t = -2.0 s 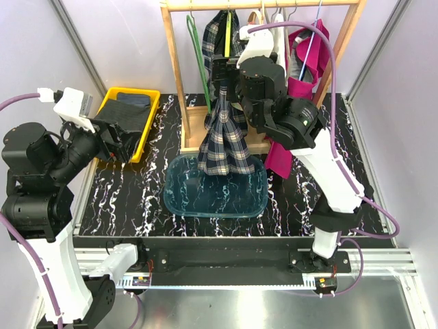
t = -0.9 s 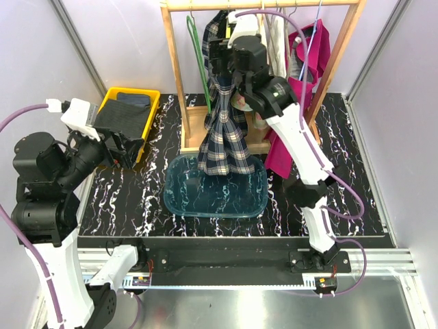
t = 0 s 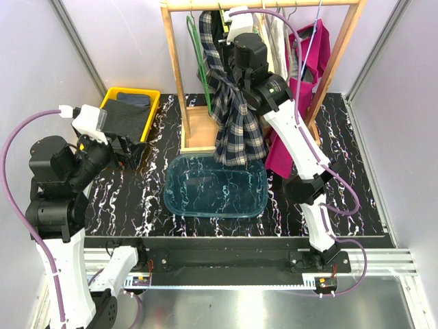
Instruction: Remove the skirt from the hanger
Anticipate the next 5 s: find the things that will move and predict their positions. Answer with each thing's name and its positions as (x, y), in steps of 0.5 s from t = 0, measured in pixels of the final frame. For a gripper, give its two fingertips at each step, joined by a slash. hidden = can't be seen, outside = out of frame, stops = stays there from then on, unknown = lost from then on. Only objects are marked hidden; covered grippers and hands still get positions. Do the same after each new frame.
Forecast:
navy plaid skirt: (233, 98) (244, 99) (266, 165) (254, 183) (246, 190) (240, 182) (245, 199) (211, 183) (196, 147) (194, 143) (201, 162)
lime green hanger: (231, 40) (252, 48) (259, 121) (260, 142) (257, 145) (263, 138) (283, 134) (383, 175) (346, 128) (327, 113) (323, 127)
pastel floral skirt: (259, 77) hidden (252, 75) (251, 69) (249, 73) (246, 72) (247, 74) (250, 72) stops
peach hanger: (267, 53) (272, 51) (270, 49) (269, 49) (265, 53) (257, 53) (259, 53) (264, 53) (266, 52) stops
robot's left gripper: (118, 134)/(146, 142) (119, 134)/(146, 142) (141, 126)/(162, 143) (158, 125)/(171, 149) (172, 133)/(173, 137) (163, 137)/(163, 137) (161, 149)/(161, 150) (171, 139)/(171, 139) (172, 73)/(172, 73) (171, 68)/(171, 68) (201, 113)/(201, 113)
robot's right gripper: (229, 48)/(230, 48) (248, 56)/(250, 55) (273, 130)/(275, 129) (287, 164)/(287, 163) (286, 171)/(286, 169) (301, 160)/(302, 159) (323, 163)/(325, 162) (417, 140)/(417, 139) (328, 116)/(330, 116) (356, 141)/(357, 142) (357, 150)/(359, 150)

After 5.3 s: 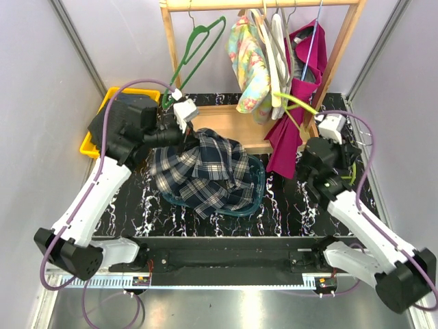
navy plaid skirt: (204, 171) (203, 171) (206, 175) (209, 182) (209, 182) (209, 182) (214, 181) (219, 175) stops
lime green hanger: (322, 134) (332, 138) (344, 141) (345, 138) (346, 132) (344, 136) stops
robot's left gripper: (203, 142)/(203, 142) (196, 142)/(198, 146) (201, 99)/(213, 121) (201, 135)/(211, 156) (199, 168)/(206, 189) (203, 181)/(208, 196) (217, 162)/(223, 172) (192, 129)/(209, 154) (164, 135)/(184, 162) (165, 138)/(184, 165) (166, 139)/(185, 166)
robot's right gripper: (356, 149)/(362, 150) (350, 149)/(373, 158) (349, 168)/(369, 187) (324, 131)/(342, 151) (326, 118)/(340, 140) (287, 107)/(303, 122) (282, 57)/(301, 66) (249, 24)/(277, 28) (240, 23)/(271, 22) (244, 32)/(276, 30) (256, 35)/(287, 34)

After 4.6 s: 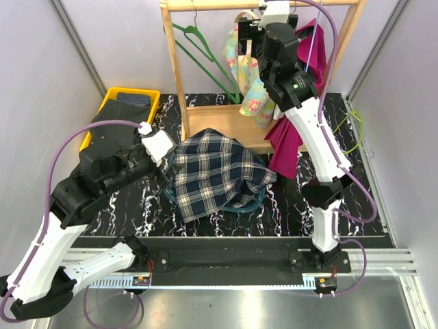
peach hanger: (267, 53) (265, 53) (263, 53) (256, 53) (255, 53) (262, 53) (266, 53) stops
robot's right gripper: (246, 34)/(277, 31) (253, 36)/(284, 35) (248, 39)/(277, 39) (245, 47)/(270, 46) (242, 51)/(270, 50) (258, 31)/(287, 34) (244, 38)/(270, 41) (242, 45)/(267, 49) (249, 48)/(275, 52) (256, 51)/(282, 55) (255, 48)/(281, 52)

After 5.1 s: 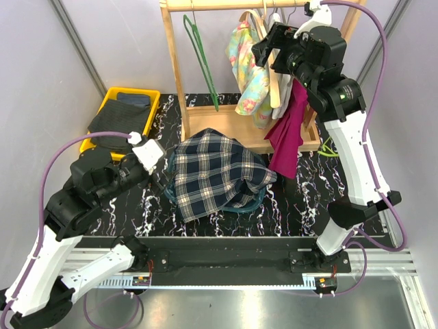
pastel floral skirt: (251, 74) (251, 74) (246, 74) (252, 77) (249, 67) (243, 64) (244, 96) (247, 140) (251, 147) (244, 147) (227, 96)
peach hanger: (266, 53) (265, 53) (259, 54) (264, 54) (261, 52) (259, 50) (265, 80) (274, 111) (275, 117) (275, 118) (331, 120)
robot's left gripper: (159, 144)/(179, 170) (159, 144)/(179, 170) (158, 145)/(178, 170) (158, 145)/(178, 170) (158, 145)/(178, 170) (158, 145)/(178, 170) (156, 132)/(179, 159) (178, 97)/(201, 119) (196, 100)/(217, 117) (213, 113)/(213, 114) (145, 89)/(145, 89)
robot's right gripper: (254, 48)/(279, 53) (248, 51)/(273, 54) (244, 59)/(268, 62) (250, 56)/(270, 58) (259, 58)/(262, 58) (253, 51)/(257, 50) (272, 101)/(275, 100) (288, 136)/(290, 135) (288, 143)/(290, 142) (288, 143)/(290, 142) (339, 140)/(342, 140)

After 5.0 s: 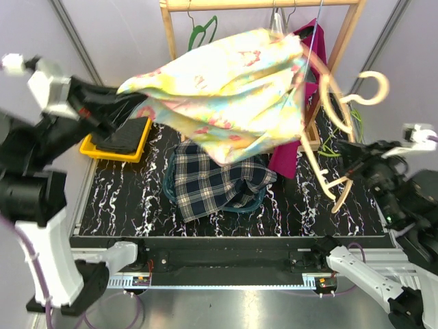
pastel floral skirt: (229, 95) (172, 136) (229, 156) (221, 187) (218, 188) (210, 172) stops
peach hanger: (330, 120) (372, 112) (343, 140) (346, 180) (320, 186) stops
white skirt: (278, 65) (278, 65) (278, 65) (278, 65) (278, 65) (278, 65) (278, 65) (278, 65) (275, 59) (277, 56) (280, 101)
grey hanger: (287, 49) (287, 49) (287, 49) (287, 49) (287, 49) (287, 49) (287, 49) (287, 49) (287, 45) (289, 41) (291, 78)
robot's left gripper: (145, 89)/(145, 89) (172, 107)/(173, 107) (209, 118)/(209, 118) (208, 150)/(209, 151) (200, 149)/(202, 151) (187, 123)/(205, 141) (180, 119)/(200, 139) (149, 108)/(177, 131) stops
robot's right gripper: (339, 140)/(343, 140) (402, 143)/(404, 144) (352, 166)/(354, 167) (357, 169)/(362, 173) (332, 155)/(343, 164) (333, 72)/(344, 81) (289, 36)/(302, 42) (279, 39)/(291, 44) (283, 52)/(283, 52) (288, 45)/(288, 45) (295, 89)/(295, 89)

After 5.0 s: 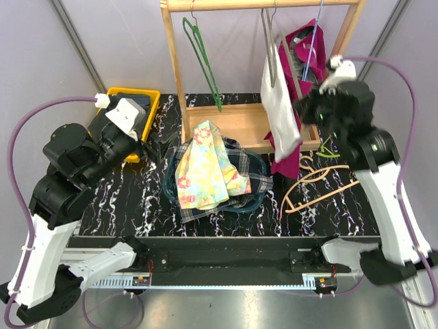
white skirt: (280, 106) (282, 142) (263, 149) (256, 152) (254, 147) (246, 144) (228, 144) (223, 129) (168, 149) (226, 158) (224, 158)
grey hanger: (292, 82) (297, 126) (286, 129) (282, 129) (281, 126) (273, 123) (264, 122) (320, 125) (374, 135) (345, 145) (342, 158)
robot's left gripper: (150, 108)/(178, 132) (166, 111)/(189, 132) (190, 114)/(204, 127) (206, 127)/(204, 140) (201, 121)/(200, 135) (207, 118)/(204, 132) (208, 130)/(208, 131) (176, 110)/(175, 110) (182, 109)/(181, 110) (211, 122)/(211, 122) (205, 151)/(208, 158)
robot's right gripper: (297, 104)/(297, 104) (307, 151)/(307, 151) (308, 163)/(308, 163) (303, 159)/(303, 159) (305, 158)/(305, 158) (297, 152)/(297, 152) (278, 145)/(278, 145) (331, 150)/(331, 150) (362, 158)/(362, 158) (334, 153)/(334, 153) (334, 152)/(338, 156)

